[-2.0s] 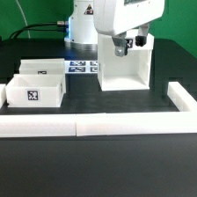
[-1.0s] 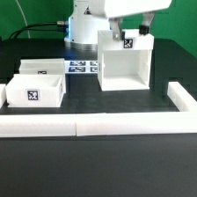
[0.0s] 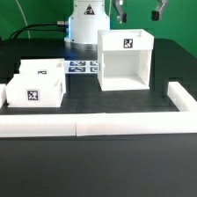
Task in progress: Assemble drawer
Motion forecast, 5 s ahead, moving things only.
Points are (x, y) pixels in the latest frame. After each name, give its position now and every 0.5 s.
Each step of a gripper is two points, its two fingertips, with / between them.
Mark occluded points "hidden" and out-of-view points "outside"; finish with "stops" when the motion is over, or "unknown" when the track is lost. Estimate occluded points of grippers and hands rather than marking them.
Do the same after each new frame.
white drawer housing: (126, 60) (126, 60) (126, 60) (126, 60) (124, 60) (123, 60) (122, 62) (120, 70) (123, 79) (129, 83) (127, 82)
gripper: (125, 22)/(152, 20) (128, 27)/(157, 24) (130, 33)/(158, 30) (130, 40)/(157, 37) (136, 41)/(150, 40) (142, 40)/(144, 40) (142, 41)/(143, 40) (142, 48)/(144, 48) (149, 56)/(151, 55) (155, 58)/(157, 58) (156, 58)/(158, 57)

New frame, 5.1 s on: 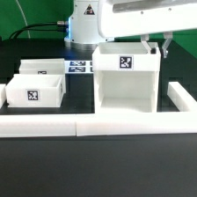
white drawer housing: (127, 81) (134, 78) (143, 77) (150, 76) (155, 77) (159, 80) (162, 84) stops
gripper: (156, 58)/(158, 57) (163, 59)/(165, 59) (166, 58)/(168, 58) (163, 61)/(165, 61) (165, 60)/(165, 61) (170, 66)/(171, 66) (174, 70)/(175, 70) (173, 69)/(177, 71) (170, 66)/(185, 72) (158, 47)/(182, 48) (153, 41)/(181, 41)

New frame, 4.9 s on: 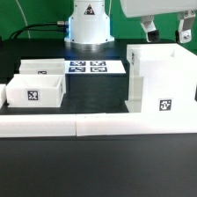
gripper: (155, 41)/(180, 41) (131, 44)/(168, 42) (119, 46)/(158, 41) (74, 52)/(110, 48) (71, 54)/(106, 50) (55, 66)/(87, 64) (46, 76)/(77, 75) (41, 84)/(72, 83) (43, 92)/(74, 91) (51, 92)/(68, 91) (58, 92)/(60, 91)

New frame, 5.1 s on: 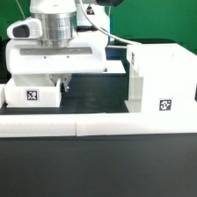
white drawer tray with knob: (34, 90) (47, 87) (59, 87) (65, 88) (73, 91) (80, 94) (84, 96) (86, 96) (88, 97) (89, 97) (90, 97)
gripper: (58, 92)/(60, 91) (68, 90)/(70, 90) (80, 82)/(82, 82) (81, 87)/(83, 86) (83, 89)/(85, 88) (84, 88)/(85, 87) (81, 88)/(81, 87) (81, 89)/(81, 88) (80, 90)/(80, 89) (82, 91)/(82, 90) (85, 92)/(85, 91)

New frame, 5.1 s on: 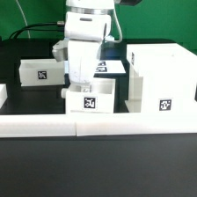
white drawer tray with knob: (90, 97) (95, 98) (100, 98) (98, 98) (101, 98) (103, 99) (105, 100) (107, 100) (108, 100) (112, 100) (115, 100)
gripper: (88, 93)/(88, 92) (92, 93)/(92, 93) (93, 92)/(93, 92) (91, 92)/(91, 92) (93, 92)/(93, 91) (90, 93)/(90, 92) (95, 94)/(95, 93) (98, 95)/(98, 94) (100, 95)/(100, 94) (100, 95)/(100, 94) (103, 96)/(103, 95)

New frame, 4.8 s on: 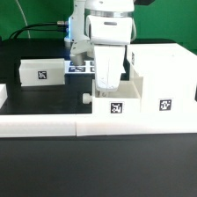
white drawer tray with knob: (115, 100) (115, 100) (115, 101) (118, 101) (121, 101) (121, 101) (121, 100) (116, 101) stops
gripper: (103, 96)/(103, 95) (104, 96)/(104, 95) (104, 96)/(104, 95) (104, 96)/(104, 95) (107, 96)/(107, 96) (108, 97)/(108, 96) (110, 97)/(110, 96) (106, 97)/(106, 96) (107, 93)/(107, 85) (94, 85)/(94, 73) (78, 86)/(80, 74)

